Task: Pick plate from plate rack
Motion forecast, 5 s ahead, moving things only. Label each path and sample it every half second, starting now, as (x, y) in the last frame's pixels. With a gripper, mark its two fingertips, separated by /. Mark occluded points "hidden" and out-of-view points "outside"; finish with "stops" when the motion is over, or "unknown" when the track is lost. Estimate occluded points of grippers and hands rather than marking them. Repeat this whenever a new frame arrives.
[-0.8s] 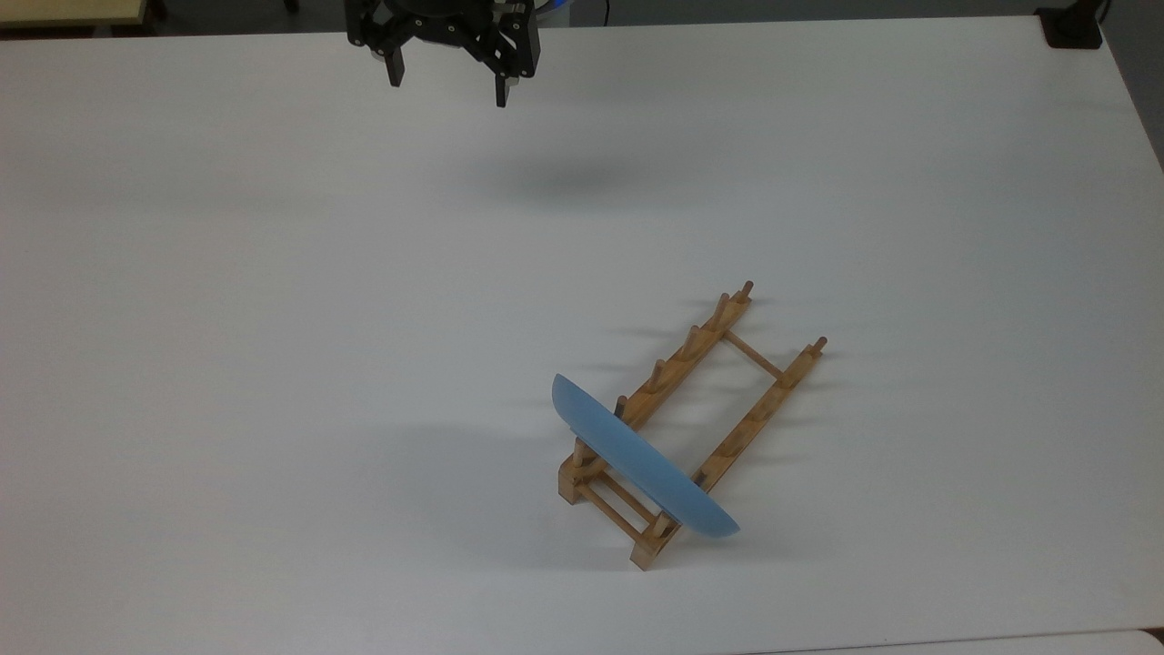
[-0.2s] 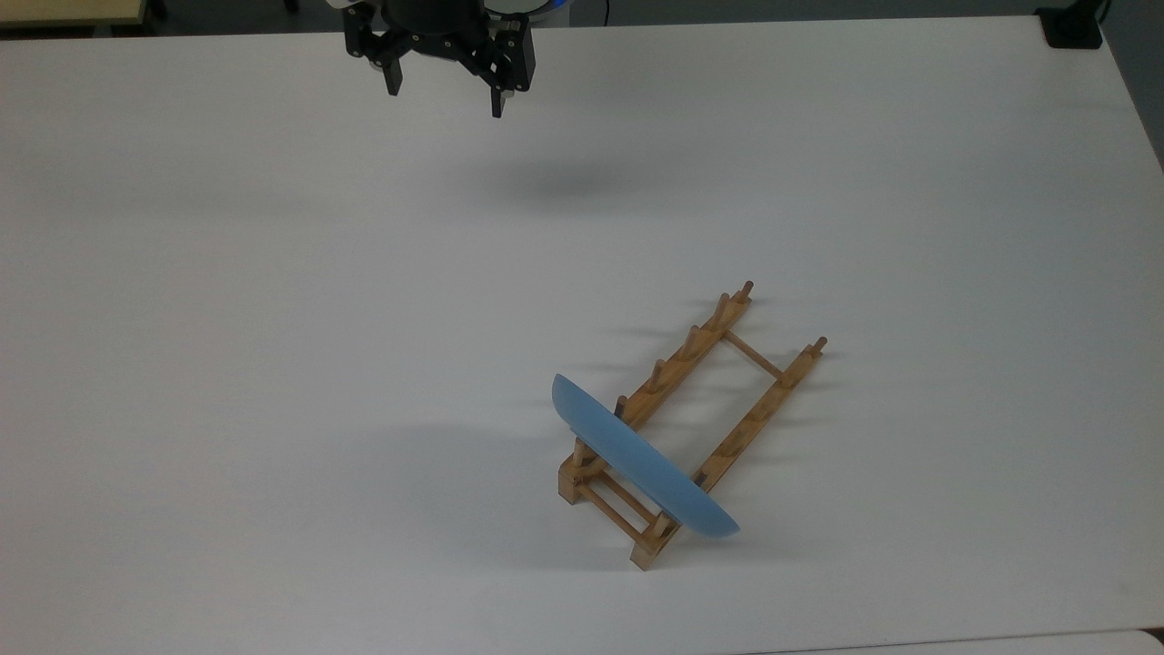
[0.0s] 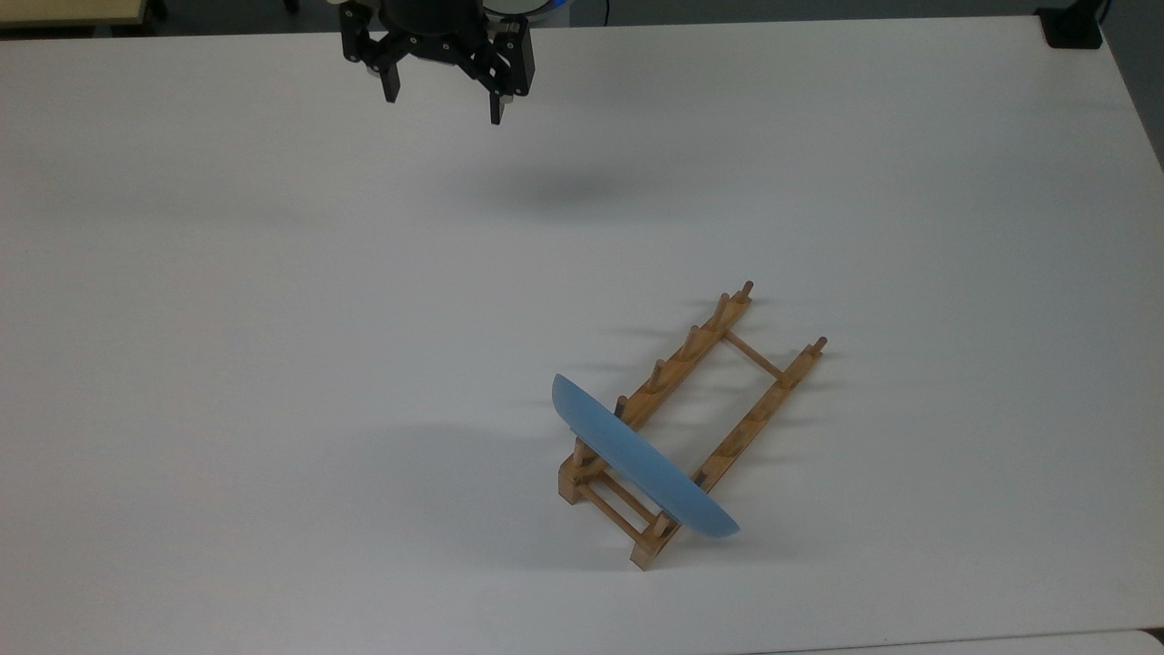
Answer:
blue plate: (642, 458) (642, 458) (642, 458) (642, 458) (645, 457) (652, 467) (647, 468) (621, 440) (504, 390) (389, 300) (357, 244)
gripper: (397, 99)/(492, 119) (387, 146)/(498, 162) (530, 365)/(635, 366) (570, 408)/(647, 407) (570, 420)/(613, 419) (569, 423)/(580, 423) (557, 416)/(567, 416) (525, 368)/(536, 369) (404, 319)/(416, 320) (286, 251)/(294, 252) (276, 222)/(282, 221)

